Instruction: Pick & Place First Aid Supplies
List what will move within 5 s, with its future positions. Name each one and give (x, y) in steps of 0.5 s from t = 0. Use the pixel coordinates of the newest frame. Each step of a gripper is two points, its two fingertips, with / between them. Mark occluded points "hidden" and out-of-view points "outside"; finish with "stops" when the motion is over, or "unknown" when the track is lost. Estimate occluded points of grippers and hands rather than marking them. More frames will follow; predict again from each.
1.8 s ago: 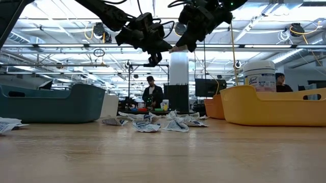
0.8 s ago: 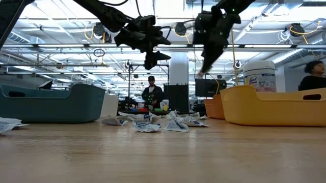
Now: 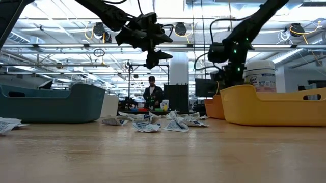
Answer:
white first aid packet: (202, 118) (202, 118) (202, 118) (202, 118) (202, 118) (202, 118) (202, 118) (195, 99) (182, 68) (169, 37) (159, 19)
robot's left gripper: (173, 57)/(172, 41) (174, 56)/(174, 42) (174, 57)/(174, 42) (171, 55)/(170, 40) (149, 49)/(148, 39) (138, 42)/(138, 32) (134, 35)/(133, 24) (134, 35)/(133, 23) (132, 41)/(133, 31) (137, 38)/(137, 29) (153, 18)/(150, 10)
robot's right gripper: (228, 99)/(228, 99) (230, 103)/(229, 101) (228, 90)/(222, 88) (215, 81)/(208, 81) (207, 88)/(199, 88) (209, 107)/(200, 106) (209, 113)/(201, 112) (206, 116)/(205, 116) (207, 96)/(207, 96) (171, 43)/(171, 43) (155, 6)/(155, 6)

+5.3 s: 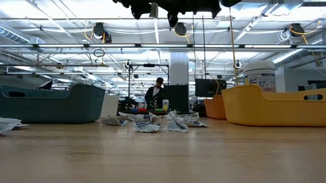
white first aid packet: (154, 10) (151, 9) (127, 30) (104, 51) hidden hidden hidden hidden hidden hidden hidden
robot's left gripper: (158, 10)/(154, 1) (157, 6)/(157, 5) (144, 33)/(144, 33) (102, 58)/(102, 58) (99, 85)/(99, 85) (95, 103)/(95, 103) (93, 99)/(102, 99) (137, 56)/(142, 50) (150, 38)/(151, 28) (151, 36)/(152, 24) (152, 34)/(152, 22)
robot's right gripper: (155, 1)/(155, 1) outside (159, 5)/(160, 10) (162, 3)/(163, 9) (162, 6)/(163, 10) (163, 9)/(164, 13) (165, 13)/(165, 17) (177, 37)/(178, 41) (190, 73)/(192, 74) (191, 105)/(192, 104) (195, 116)/(196, 114)

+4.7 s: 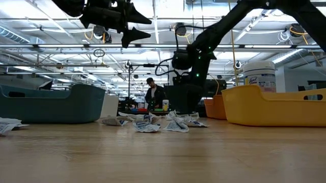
white first aid packet: (185, 116) (185, 116) (179, 97) (170, 69) (161, 40) (150, 20) (133, 44) (116, 67) (102, 81) hidden hidden
robot's left gripper: (152, 35)/(152, 22) (152, 35)/(152, 22) (151, 35)/(152, 22) (151, 35)/(152, 22) (157, 22)/(156, 9) (159, 17)/(159, 8) (157, 25)/(157, 25) (120, 64)/(120, 64) (105, 90)/(105, 90) (100, 94)/(108, 93) (135, 65)/(140, 56)
robot's right gripper: (192, 110)/(193, 109) (195, 116)/(196, 114) (192, 105)/(192, 105) (170, 47)/(170, 47) (159, 22)/(159, 22) (159, 22)/(159, 22) (160, 25)/(160, 27) (165, 33)/(167, 35) (165, 33)/(167, 35) (167, 35)/(168, 37) (183, 65)/(183, 65)

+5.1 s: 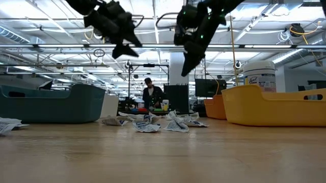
white first aid packet: (190, 117) (190, 117) (190, 117) (188, 118) (187, 105) (184, 93) (169, 67) (158, 25) (155, 21) (153, 28) (123, 61)
crumpled white packet: (173, 116) (173, 116) (173, 116) (173, 116) (173, 103) (173, 109) (174, 119) stops
robot's left gripper: (140, 55)/(142, 46) (148, 27)/(148, 14) (149, 22)/(148, 9) (149, 22)/(148, 9) (149, 22)/(148, 9) (149, 24)/(149, 12) (149, 26)/(149, 16) (151, 22)/(152, 12) (154, 18)/(154, 11) (154, 17)/(154, 17) (124, 55)/(124, 55)
robot's right gripper: (184, 72)/(185, 72) (188, 105)/(190, 104) (193, 111)/(194, 110) (195, 112)/(195, 111) (194, 107)/(194, 107) (194, 86)/(194, 86) (179, 69)/(179, 69) (165, 31)/(165, 31) (161, 25)/(161, 25) (161, 24)/(161, 25) (162, 23)/(164, 27)

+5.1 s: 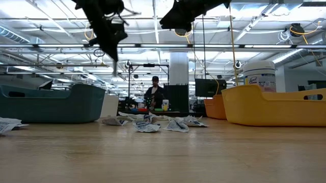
white first aid packet: (193, 119) (193, 119) (193, 119) (193, 119) (193, 119) (193, 119) (193, 119) (192, 119) (190, 112) (185, 94) (172, 62)
yellow plastic basket: (279, 106) (279, 106) (279, 106) (279, 106) (279, 106) (281, 106) (282, 106) (284, 106) stops
robot's left gripper: (117, 62)/(117, 62) (102, 91)/(102, 91) (95, 100)/(99, 100) (98, 101)/(108, 99) (99, 101)/(110, 99) (99, 101)/(109, 99) (97, 101)/(107, 99) (97, 101)/(107, 98) (95, 101)/(105, 98) (99, 100)/(109, 97) (128, 71)/(130, 60)
robot's right gripper: (162, 22)/(164, 26) (162, 22)/(163, 26) (163, 24)/(164, 28) (178, 55)/(174, 56) (198, 98)/(185, 96) (200, 111)/(186, 109) (197, 112)/(189, 111) (200, 117)/(192, 116) (194, 119)/(193, 119) (193, 101)/(193, 101) (169, 60)/(169, 60)

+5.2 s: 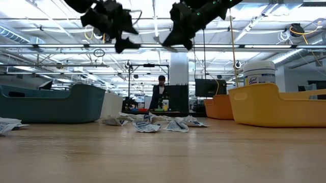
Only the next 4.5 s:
white first aid packet: (166, 46) (159, 27) (159, 28) (154, 37) (123, 68) (107, 84) hidden hidden hidden hidden
robot's left gripper: (140, 47)/(139, 33) (156, 26)/(154, 13) (156, 22)/(155, 17) (155, 27)/(155, 27) (122, 63)/(123, 63) (105, 83)/(105, 83) (109, 84)/(115, 83) (114, 84)/(123, 80) (115, 84)/(124, 79) (117, 83)/(125, 78)
robot's right gripper: (165, 45)/(165, 45) (158, 25)/(158, 25) (158, 26)/(158, 26) (159, 26)/(159, 27) (171, 12)/(172, 18) (171, 11)/(172, 17) (172, 14)/(173, 20) (169, 39)/(169, 43) (181, 89)/(175, 90) (185, 114)/(177, 112)

